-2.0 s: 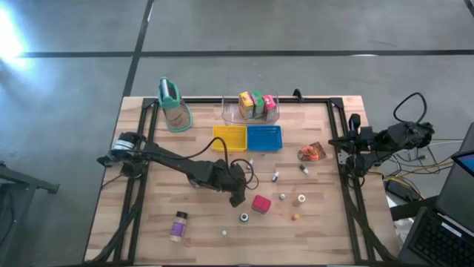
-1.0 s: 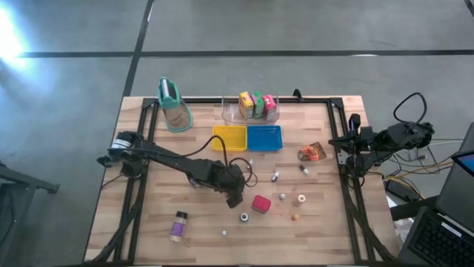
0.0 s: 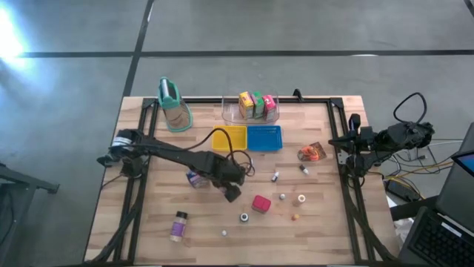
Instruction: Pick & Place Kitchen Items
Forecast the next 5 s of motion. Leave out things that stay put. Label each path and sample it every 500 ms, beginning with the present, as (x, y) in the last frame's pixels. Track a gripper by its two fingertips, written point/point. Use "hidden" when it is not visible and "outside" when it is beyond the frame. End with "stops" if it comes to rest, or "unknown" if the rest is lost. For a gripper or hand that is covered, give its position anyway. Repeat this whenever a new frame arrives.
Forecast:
purple carton: (227, 185) (227, 177) (226, 172) stops
robot's left gripper: (222, 177)/(233, 192) (222, 172)/(234, 186) (222, 163)/(231, 179) (217, 159)/(229, 173) (218, 160)/(230, 174) (218, 161)/(229, 175) (219, 161)/(230, 175) (220, 162)/(231, 176) (219, 161)/(231, 174) (221, 162)/(232, 176) (218, 161)/(232, 172)

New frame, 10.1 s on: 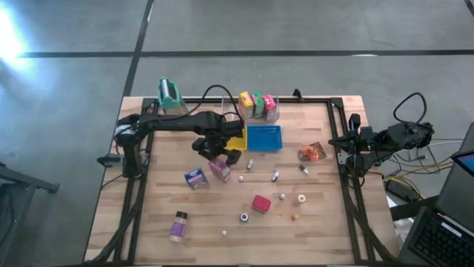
robot's left gripper: (211, 160)/(229, 165) (210, 157)/(228, 162) (214, 155)/(232, 159) (220, 156)/(236, 164) (215, 155)/(233, 161) (216, 151)/(233, 156) (216, 147)/(229, 159) (225, 153)/(225, 175) (219, 151)/(217, 173) (215, 149)/(213, 171) (216, 149)/(214, 168)

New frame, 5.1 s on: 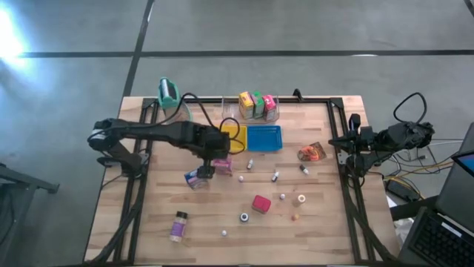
purple carton: (223, 166) (223, 166) (223, 166) (223, 166) (223, 166) (223, 166) (223, 166) (223, 166) (223, 166) (223, 166) (227, 151)
robot's left gripper: (217, 149)/(215, 167) (222, 153)/(218, 172) (222, 154)/(218, 172) (226, 155)/(222, 173) (222, 154)/(218, 172) (218, 151)/(215, 167) (218, 153)/(215, 169) stops

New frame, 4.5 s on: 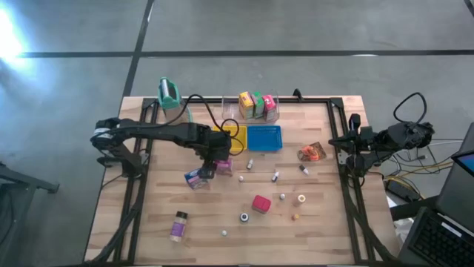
purple carton: (223, 166) (227, 151) (231, 136) (234, 119) (233, 102) (232, 99) (234, 98) (236, 99) (237, 102) stops
robot's left gripper: (218, 157)/(217, 166) (218, 157)/(218, 166) (221, 150)/(224, 158) (225, 114)/(233, 117) (226, 104)/(235, 104) (216, 97)/(225, 97) (221, 95)/(230, 94) (225, 98)/(233, 96) (227, 104)/(236, 101) (227, 103)/(235, 99) (227, 108)/(235, 103)

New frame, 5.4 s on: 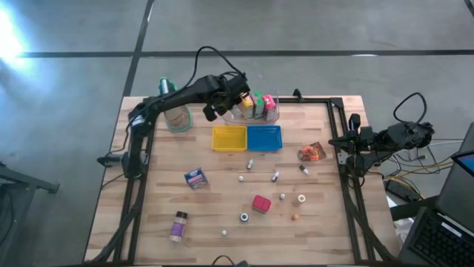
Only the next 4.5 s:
robot's left gripper: (226, 106)/(234, 101) (230, 108)/(238, 103) (233, 111)/(241, 107) (234, 109)/(243, 104) (233, 107)/(246, 101) (240, 106)/(255, 102) (225, 117)/(241, 121) (224, 122)/(238, 132) (220, 126)/(230, 139) (208, 139)/(217, 154)

